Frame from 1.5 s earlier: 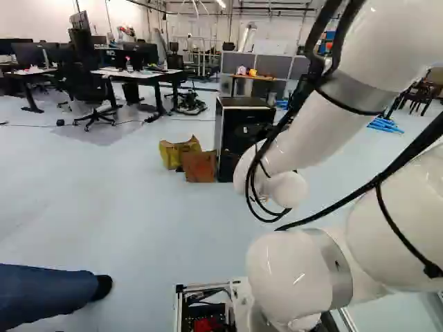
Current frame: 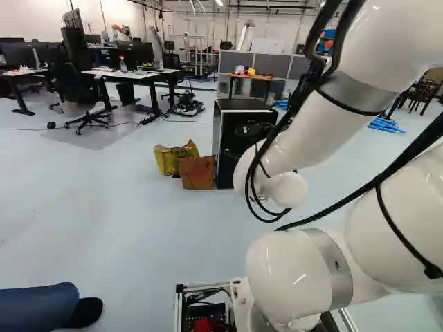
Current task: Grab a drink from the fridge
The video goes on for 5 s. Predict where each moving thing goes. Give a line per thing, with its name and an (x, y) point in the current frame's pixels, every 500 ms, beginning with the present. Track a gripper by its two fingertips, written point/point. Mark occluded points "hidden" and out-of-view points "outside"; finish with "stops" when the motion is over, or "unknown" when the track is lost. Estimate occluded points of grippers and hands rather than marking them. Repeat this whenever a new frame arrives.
black mini fridge door: (244, 151) (246, 157) (249, 162) (251, 168) (253, 174) (252, 179) (253, 181) stops

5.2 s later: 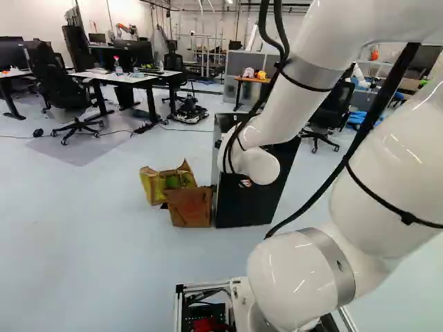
robot's right gripper: (221, 141)/(250, 144) (217, 136)/(245, 141) (213, 138)/(241, 143) (212, 140)/(240, 146) (212, 142)/(238, 149) (213, 144)/(238, 152) (214, 146)/(237, 156) (216, 146)/(238, 157) (217, 143)/(238, 155) (219, 141)/(239, 154) (221, 140)/(241, 152)

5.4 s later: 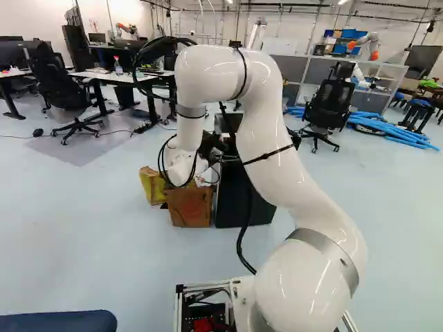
black mini fridge door: (252, 183) (252, 183) (252, 183) (252, 184) (253, 187) (253, 187) (253, 186) (253, 187) (254, 188) (255, 190) (256, 193)
robot's right gripper: (222, 140)/(242, 152) (222, 139)/(241, 152) (224, 139)/(243, 152) (225, 140)/(245, 153) (226, 143)/(246, 156) (226, 144)/(247, 157) (226, 142)/(246, 156) (227, 142)/(247, 156) (230, 144)/(249, 158) (232, 146)/(252, 162) (236, 150)/(256, 166)

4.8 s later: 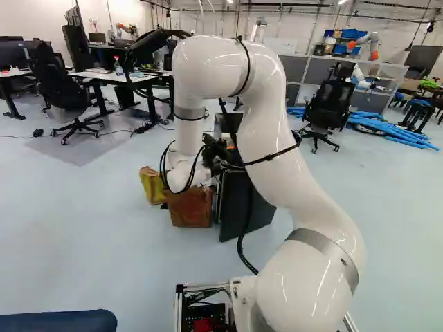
black mini fridge door: (255, 192) (257, 194) (259, 198) (263, 202) (267, 205) (272, 208) (277, 210) (283, 211) (290, 212) (297, 212) (305, 211)
robot's right gripper: (235, 148)/(254, 164) (240, 152)/(260, 169) (249, 157)/(268, 175) (258, 163)/(277, 183) (266, 169)/(285, 190) (275, 171)/(290, 195) (284, 174)/(296, 199) (293, 176)/(300, 202) (305, 178)/(305, 205) (316, 181)/(310, 207) (327, 181)/(316, 205)

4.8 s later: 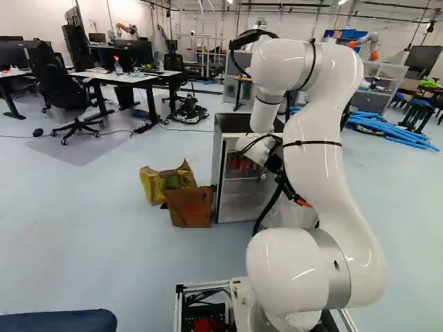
black mini fridge door: (302, 212) (310, 209) (318, 207) (323, 203) stops
robot's right gripper: (323, 181)/(314, 206) (331, 180)/(320, 203) (339, 174)/(329, 198) (344, 167)/(337, 191) (340, 162)/(341, 187) (331, 158)/(341, 182) (320, 154)/(338, 176) (309, 153)/(332, 172) (297, 154)/(323, 170) (284, 158)/(311, 171) (269, 165)/(295, 173)

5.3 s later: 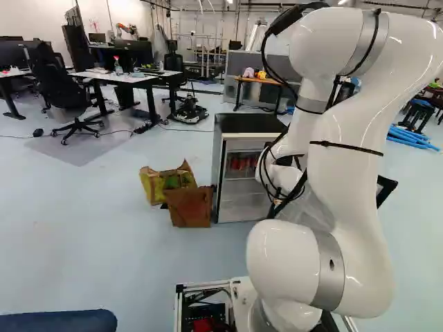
robot's right gripper: (259, 169)/(285, 174) (249, 174)/(273, 177) (246, 178)/(269, 179) (244, 179)/(266, 181) (242, 180)/(263, 181) (240, 178)/(260, 179) (239, 177)/(258, 177) (238, 171)/(258, 172) (240, 169)/(259, 169) (242, 169)/(261, 170) (244, 167)/(262, 168)

